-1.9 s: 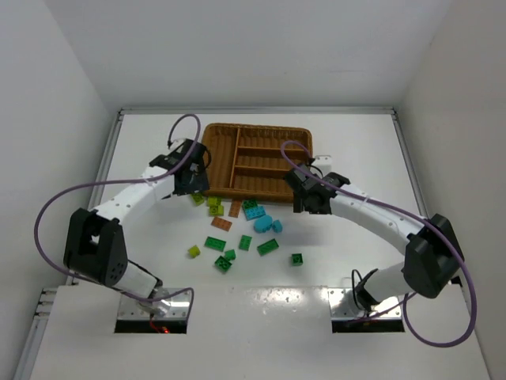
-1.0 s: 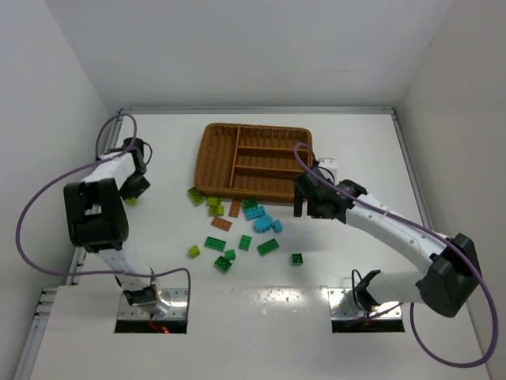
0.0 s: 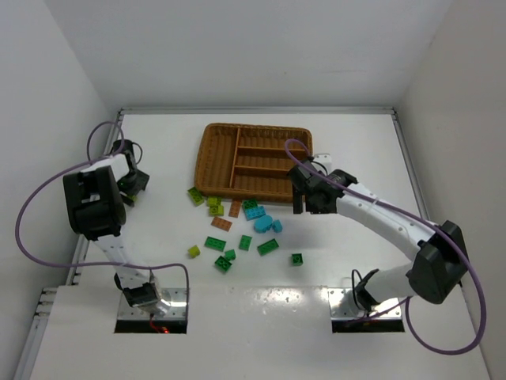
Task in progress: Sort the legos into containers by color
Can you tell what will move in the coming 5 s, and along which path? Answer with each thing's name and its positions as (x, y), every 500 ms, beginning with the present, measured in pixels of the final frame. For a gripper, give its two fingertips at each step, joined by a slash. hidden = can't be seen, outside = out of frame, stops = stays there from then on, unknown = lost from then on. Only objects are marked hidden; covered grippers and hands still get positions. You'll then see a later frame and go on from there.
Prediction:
lime square brick: (131, 198) (133, 196) (155, 174) hidden hidden hidden (223, 155) (223, 155) (224, 153) stops
robot's left gripper: (131, 206)/(142, 190) (130, 203)/(137, 192) (147, 183)/(154, 176) (202, 152)/(211, 148) (214, 147)/(223, 144) (222, 147)/(230, 144) (204, 155)/(222, 149) (181, 204)/(195, 196) (190, 206)/(206, 197) (192, 203)/(200, 199) (202, 164)/(210, 160)
robot's right gripper: (304, 208)/(335, 207) (304, 209)/(334, 208) (309, 210)/(340, 210) (314, 208)/(345, 210) (317, 204)/(349, 208) (318, 207)/(349, 210) (317, 208)/(348, 210) (314, 211)/(345, 213) stops

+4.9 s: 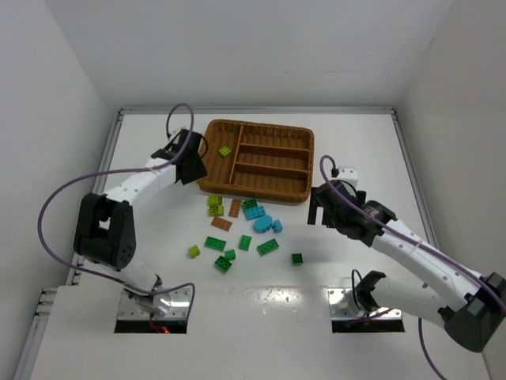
lime square brick: (194, 251) (194, 251) (194, 251) (194, 250) (194, 249) hidden hidden (224, 160) stops
robot's left gripper: (194, 179)/(202, 175) (202, 165)/(222, 160) (184, 248)/(208, 242) (186, 259)/(204, 249) (192, 250)/(201, 245) (204, 191)/(212, 187) (208, 165)/(226, 158) (205, 164)/(226, 158) (197, 180)/(219, 175) (195, 182)/(217, 177) (189, 181)/(211, 175)
robot's right gripper: (314, 214)/(345, 216) (315, 215)/(346, 217) (313, 219)/(343, 220) (308, 219)/(338, 220) (308, 220)/(338, 222) (308, 220)/(338, 221) (304, 223)/(332, 223) (282, 241)/(303, 235) (273, 233)/(290, 229) (277, 227)/(282, 225) (273, 172)/(278, 172)

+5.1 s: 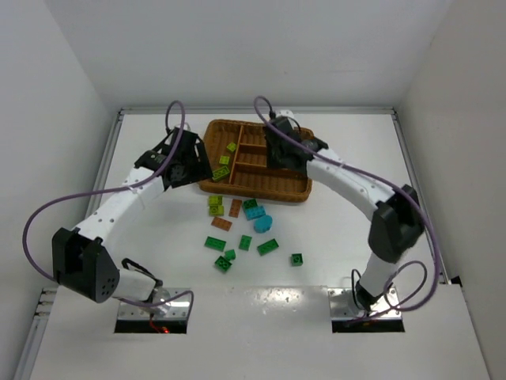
blue oval brick: (263, 224) (263, 224) (263, 224) (263, 224) (263, 224) (264, 222) (265, 218) hidden (277, 136) (282, 139) (283, 140)
robot's left gripper: (187, 180)/(209, 174) (178, 179)/(199, 172) (178, 181)/(200, 175) (176, 189)/(197, 183) (175, 191)/(196, 184) (175, 190)/(196, 184) (175, 190)/(196, 184) (177, 191)/(198, 184) (178, 192)/(199, 186) (176, 193)/(197, 186) (171, 193)/(192, 186)
robot's right gripper: (272, 161)/(277, 161) (270, 132)/(275, 132) (267, 131)/(285, 133) (266, 201)/(291, 197) (256, 231)/(280, 221) (256, 228)/(273, 220) (261, 211)/(278, 205) (262, 140)/(279, 140) (273, 132)/(289, 134) (276, 153)/(299, 155) (257, 223)/(281, 214)

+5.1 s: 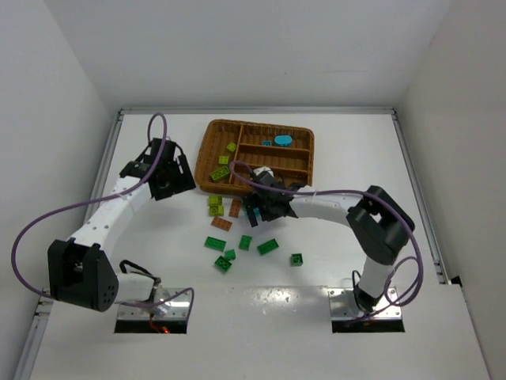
long blue brick: (255, 212) (255, 212) hidden hidden hidden (252, 140) stops
green square brick: (296, 259) (296, 259) (296, 259) (296, 259) (296, 259) (296, 259) (296, 259) (296, 259) hidden hidden (259, 158)
robot's right gripper: (253, 221)/(277, 211) (244, 220)/(264, 210) (252, 207)/(268, 200) (260, 137)/(278, 136) (254, 128)/(270, 128) (264, 134)/(285, 134) (298, 234)/(325, 236) (290, 260)/(312, 257) (289, 246)/(297, 245) (264, 172)/(272, 171) (252, 148)/(273, 148)

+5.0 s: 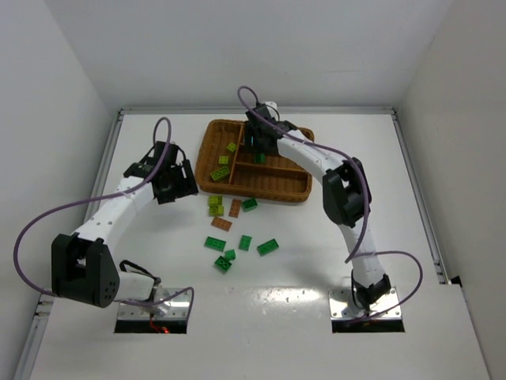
long green brick: (268, 247) (268, 247) (268, 247) (268, 247) (267, 246) (269, 233) (271, 167) (270, 158) hidden (270, 161) (270, 161)
robot's right gripper: (252, 149)/(272, 148) (266, 186)/(290, 183) (264, 245)/(289, 241) (256, 253)/(279, 251) (255, 243)/(273, 241) (267, 238)/(275, 236) (268, 149)/(276, 149) (263, 151)/(284, 151) (252, 192)/(278, 188) (242, 215)/(263, 206) (245, 209)/(256, 204)

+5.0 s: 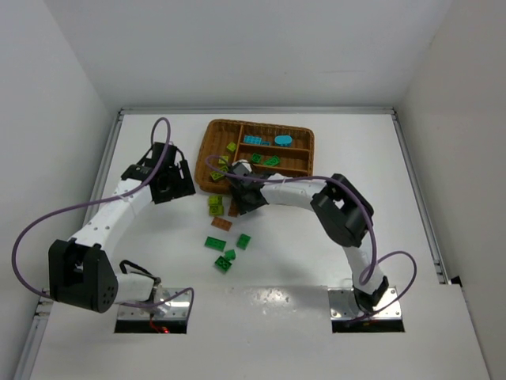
robot's right gripper: (245, 209)/(256, 204) (265, 179)/(278, 176) (274, 156)/(292, 156) (277, 183)/(298, 181) (249, 255)/(267, 238) (237, 251)/(256, 240) (233, 243)/(249, 238) (247, 238)/(255, 236) (267, 203)/(275, 202) (277, 150)/(284, 151) (278, 156)/(292, 157)

